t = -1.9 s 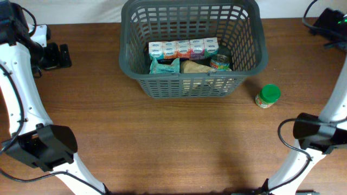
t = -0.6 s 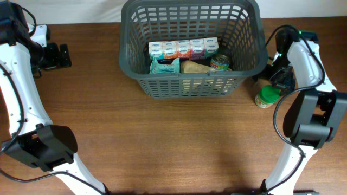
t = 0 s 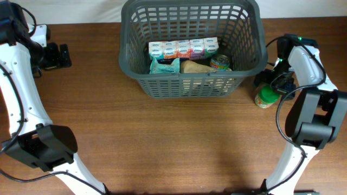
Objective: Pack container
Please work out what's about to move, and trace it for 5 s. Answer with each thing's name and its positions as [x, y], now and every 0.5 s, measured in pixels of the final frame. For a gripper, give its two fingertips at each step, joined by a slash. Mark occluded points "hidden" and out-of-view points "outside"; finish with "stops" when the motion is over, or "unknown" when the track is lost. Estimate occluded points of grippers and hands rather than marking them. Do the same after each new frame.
small jar with green lid: [267, 96] [267, 96] [267, 96] [267, 96] [268, 96] [270, 98] [282, 84] [298, 62] [297, 33] [233, 40] [205, 57]
robot's right gripper: [256, 91]/[280, 100] [255, 95]/[278, 104] [253, 93]/[276, 101] [253, 95]/[276, 102] [254, 98]/[276, 105] [262, 99]/[279, 106] [263, 101]/[277, 106] [266, 93]/[281, 99] [294, 23]/[314, 29] [204, 40]/[221, 36] [191, 60]/[213, 56]

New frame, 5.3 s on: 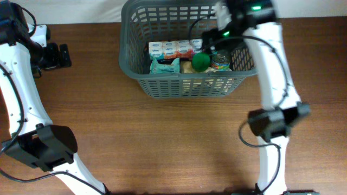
robot's left gripper: [42, 70]/[71, 63] [42, 70]/[71, 63] [42, 70]/[71, 63] [42, 70]/[71, 63] [42, 70]/[71, 63] [42, 70]/[71, 63] [42, 70]/[71, 63] [42, 70]/[71, 63] [44, 71]/[73, 65] [80, 87]/[115, 92] [87, 114]/[120, 116]
robot's right gripper: [207, 46]/[233, 42] [333, 21]/outside [346, 36]/outside [330, 149]/outside [317, 144]/outside [281, 88]/[318, 84] [241, 118]/[268, 111] [238, 122]/[265, 114] stops

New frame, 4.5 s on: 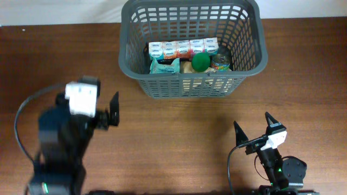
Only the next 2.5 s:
robot's left gripper: [79, 88]/[115, 94] [88, 115]/[120, 117] [94, 119]/[124, 122] stops

